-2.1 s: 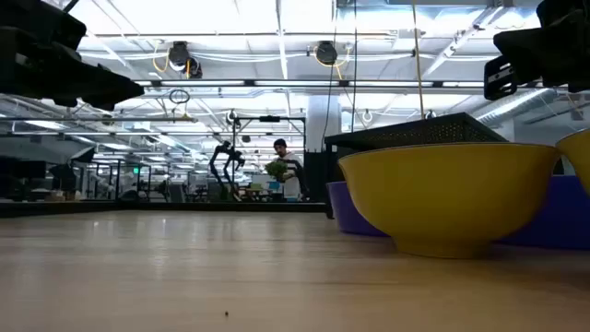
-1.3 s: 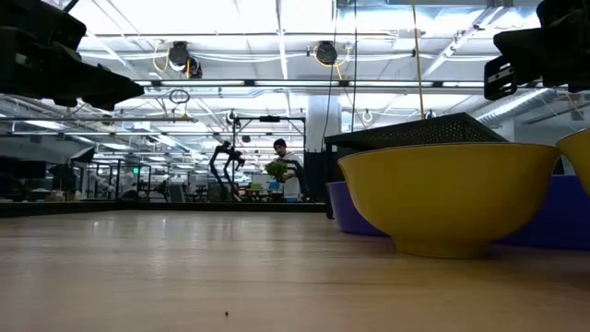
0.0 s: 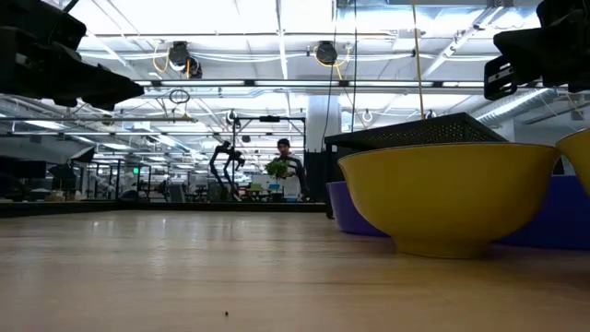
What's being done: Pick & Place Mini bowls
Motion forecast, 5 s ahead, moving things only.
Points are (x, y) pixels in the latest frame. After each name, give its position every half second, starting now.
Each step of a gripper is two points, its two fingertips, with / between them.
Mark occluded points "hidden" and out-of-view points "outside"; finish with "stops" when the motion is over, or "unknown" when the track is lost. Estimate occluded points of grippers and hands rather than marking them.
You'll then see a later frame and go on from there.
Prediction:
right gripper: (494, 37)/(496, 42) (494, 37)/(496, 42) (494, 37)/(496, 42) (495, 25)/(497, 30) (497, 12)/(499, 17) (498, 0)/(501, 5) outside outside outside outside outside

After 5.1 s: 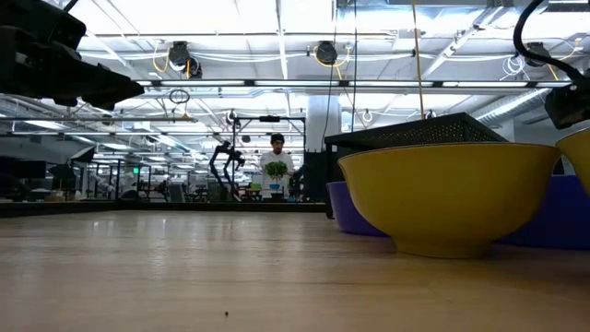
yellow mini bowl with floral interior: hidden hidden hidden hidden hidden (587, 117) (582, 70) (577, 25) (575, 7) hidden hidden

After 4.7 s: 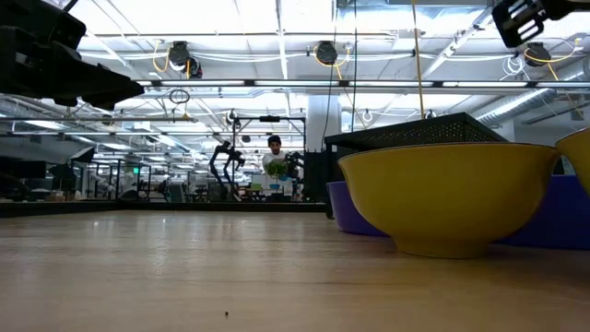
yellow mini bowl with floral interior: hidden hidden (485, 2) (442, 10) (416, 24) (407, 37) (405, 48) (405, 59) (409, 67) (415, 76) (420, 84)
right gripper: outside outside outside (441, 15)/(442, 20) (427, 29)/(429, 34) (415, 44)/(419, 48) (414, 54)/(417, 57) (415, 63)/(418, 66) (420, 70)/(424, 73) (426, 77)/(431, 80) (433, 84)/(438, 86)

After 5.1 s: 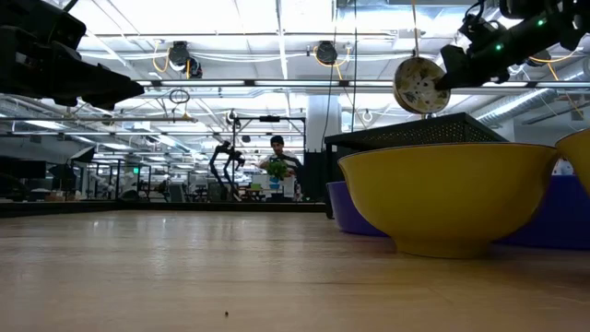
yellow mini bowl with floral interior: (421, 86) (430, 91) (440, 97) (447, 101) (459, 104) (463, 113) (462, 120) (459, 124) (454, 126) (456, 127) (459, 127)
right gripper: (434, 86)/(440, 88) (443, 89)/(449, 91) (454, 95)/(461, 96) (460, 97)/(467, 99) (471, 99)/(476, 103) (473, 108)/(478, 112) (473, 116)/(478, 118) (468, 116)/(474, 118) (457, 113)/(467, 115) (450, 108)/(461, 110) (443, 105)/(453, 109)

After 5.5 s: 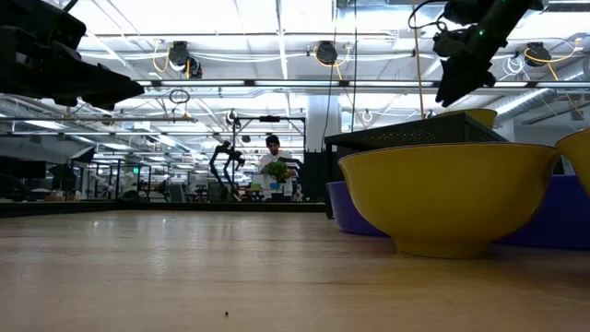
right gripper: (437, 101)/(445, 107) (409, 77)/(409, 65) (400, 34)/(407, 14) outside outside outside outside outside outside outside outside

